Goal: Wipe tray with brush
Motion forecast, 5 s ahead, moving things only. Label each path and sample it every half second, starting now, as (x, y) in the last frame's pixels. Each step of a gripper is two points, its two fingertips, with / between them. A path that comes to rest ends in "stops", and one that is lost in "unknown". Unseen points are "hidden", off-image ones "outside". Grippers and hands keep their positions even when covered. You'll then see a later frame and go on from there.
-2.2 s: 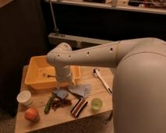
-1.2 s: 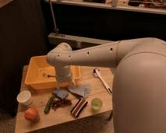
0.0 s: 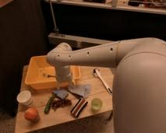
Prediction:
robot's right gripper: (58, 87)/(74, 85) (66, 82)/(81, 80) (82, 71)/(96, 69) (92, 66)/(106, 63) (92, 66)/(106, 63) (97, 68)/(109, 64) (100, 74)/(111, 69) (106, 81)/(117, 77) (105, 84)/(115, 80) (101, 87)/(111, 81) (100, 86)/(106, 82)

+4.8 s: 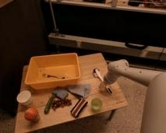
white dish brush: (102, 81) (101, 82) (101, 82) (101, 83) (101, 83) (101, 83) (100, 83) (100, 82) (99, 80) (97, 75) (88, 65)
robot's right gripper: (99, 87)/(108, 82) (102, 85)/(104, 84) (102, 86)/(105, 84) (99, 88)/(108, 83) (99, 89)/(109, 83) (98, 91)/(109, 85) (101, 89)/(106, 87) (104, 88)/(104, 88) (104, 88)/(105, 87) (99, 81)/(100, 81) (91, 68)/(92, 67)

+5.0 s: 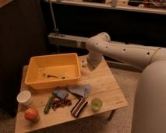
white dish brush: (88, 65) (84, 55) (78, 59) (74, 68) (69, 69) (65, 68) (63, 70) (68, 72) (76, 66) (70, 64) (68, 68)
robot's right gripper: (91, 68)/(92, 67) (87, 59)/(88, 58) (83, 62)/(84, 62) (80, 71)/(80, 71) (75, 71)/(76, 71) (70, 68)/(71, 68) (69, 72)/(70, 71) (75, 73)/(76, 73) (81, 69)/(82, 69) (73, 67)/(74, 66) (72, 70)/(72, 70)

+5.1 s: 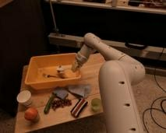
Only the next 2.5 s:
white dish brush: (67, 68) (75, 70) (69, 69) (63, 68) (64, 71) (70, 77)
robot's right gripper: (72, 71)/(73, 71) (81, 72)/(82, 72) (80, 69)/(80, 69) (68, 69)/(68, 68) (67, 75)/(68, 75) (76, 80)/(77, 80)

